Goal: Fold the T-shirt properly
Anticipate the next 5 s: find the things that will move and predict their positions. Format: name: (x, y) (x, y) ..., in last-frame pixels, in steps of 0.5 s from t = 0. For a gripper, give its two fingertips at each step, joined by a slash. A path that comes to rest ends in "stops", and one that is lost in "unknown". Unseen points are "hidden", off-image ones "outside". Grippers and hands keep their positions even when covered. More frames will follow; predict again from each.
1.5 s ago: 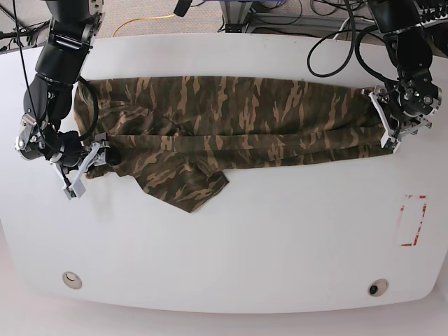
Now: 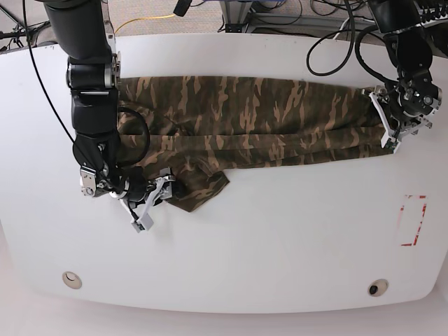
camouflage T-shirt: (218, 130) (218, 130) (218, 129) (224, 124) stops
robot's left gripper: (391, 129)/(374, 120) (391, 129)/(374, 120) (391, 129)/(374, 121) (389, 130)/(371, 121) (390, 131)/(373, 121) (393, 138)/(376, 128) (393, 151)/(376, 142) (415, 153)/(387, 149) (412, 129)/(389, 130) (394, 132)/(374, 135) (377, 136)/(364, 139)
robot's right gripper: (184, 198)/(162, 203) (178, 201)/(177, 201) (131, 195)/(131, 196) (127, 152)/(126, 152) (116, 129)/(106, 131) (121, 141)/(101, 147) (165, 137)/(155, 139) stops

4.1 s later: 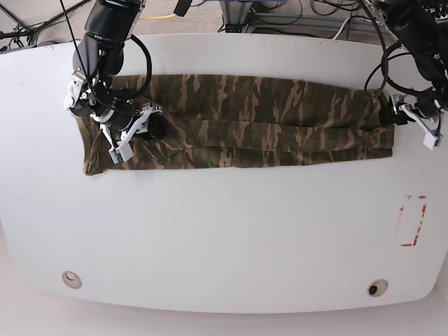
camouflage T-shirt: (227, 123) (227, 123) (223, 123) (220, 124) (210, 124) (199, 123) (198, 123) (197, 123) (196, 123) (194, 125) (191, 126)
robot's left gripper: (408, 125)/(386, 128) (392, 132)/(372, 136) (372, 134)/(365, 136) (372, 150)/(368, 148) (294, 147)/(291, 143) (263, 146)/(259, 143) (250, 169)/(236, 152) (259, 189)/(242, 171) (300, 145)/(284, 129) (304, 125)/(288, 111) (304, 132)/(288, 119)
robot's right gripper: (160, 136)/(152, 138) (161, 137)/(153, 138) (161, 137)/(153, 138) (162, 137)/(153, 138) (162, 137)/(153, 138) (162, 137)/(153, 138) (162, 137)/(153, 138) (162, 139)/(153, 141) (161, 174)/(153, 176) (96, 173)/(75, 169) (80, 144)/(62, 136)

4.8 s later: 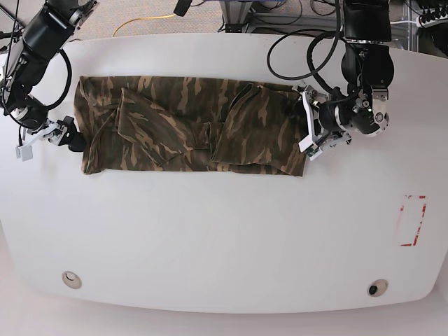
camouflage T-shirt: (193, 125) (190, 126) (187, 128) (184, 129) (179, 144) (184, 159) (194, 158) (199, 158) (200, 159) stops
robot's left gripper: (303, 131)/(288, 117) (304, 133)/(289, 119) (304, 133)/(289, 119) (295, 137)/(279, 123) (263, 151)/(246, 142) (238, 149)/(221, 141) (238, 149)/(221, 141) (242, 149)/(226, 140) (305, 167)/(287, 159) (332, 150)/(314, 143) (358, 148)/(341, 142)
robot's right gripper: (78, 153)/(60, 144) (103, 137)/(86, 130) (121, 139)/(112, 138) (102, 143)/(101, 143) (113, 168)/(111, 169) (173, 179)/(172, 180) (195, 173)/(180, 183) (198, 175)/(162, 194) (181, 146)/(146, 165) (201, 139)/(191, 146) (252, 151)/(251, 151)

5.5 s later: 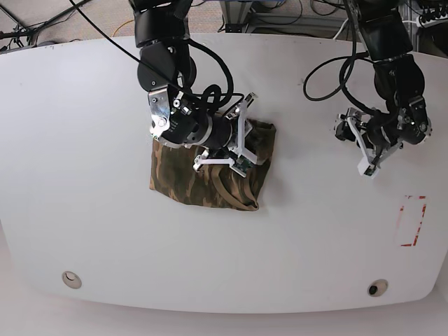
camouflage T-shirt: (210, 158) (210, 156) (210, 156) (209, 154) (215, 152) (236, 152) (241, 153) (241, 153) (241, 153) (245, 157) (254, 165)
robot's left gripper: (357, 149)/(339, 141) (304, 181)/(287, 165) (241, 177)/(226, 157) (248, 148)/(234, 130) (265, 172)/(252, 158) (276, 212)/(263, 197) (289, 209)/(277, 189) (291, 151)/(277, 131) (265, 164)/(247, 147) (242, 184)/(207, 177) (265, 175)/(234, 169)
robot's right gripper: (257, 144)/(252, 149) (232, 151)/(198, 179) (164, 191)/(155, 196) (180, 185)/(174, 188) (173, 162)/(167, 166) (211, 138)/(204, 142) (206, 183)/(199, 188) (212, 205)/(206, 208) (167, 230)/(160, 232) (141, 206)/(133, 209) (118, 195)/(110, 196)

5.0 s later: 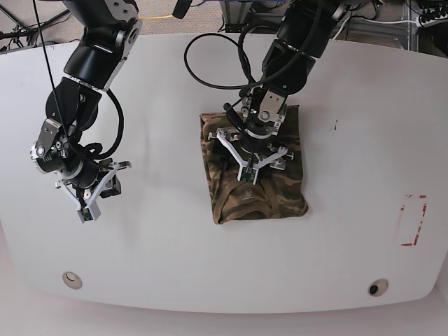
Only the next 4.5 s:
camouflage T-shirt: (254, 165) (352, 156) (430, 137) (442, 129) stops
robot's left gripper: (265, 175)/(234, 169) (350, 161)/(324, 148) (445, 137)/(422, 123) outside/(432, 143) (414, 197)/(381, 186) (356, 128)/(323, 114) (349, 16)/(318, 1) outside outside (332, 10)/(308, 5)
robot's right gripper: (118, 195)/(110, 196) (113, 192)/(105, 194) (113, 178)/(105, 180) (117, 174)/(109, 176) (125, 170)/(117, 173) (136, 106)/(127, 109) (146, 15)/(138, 17) outside outside outside

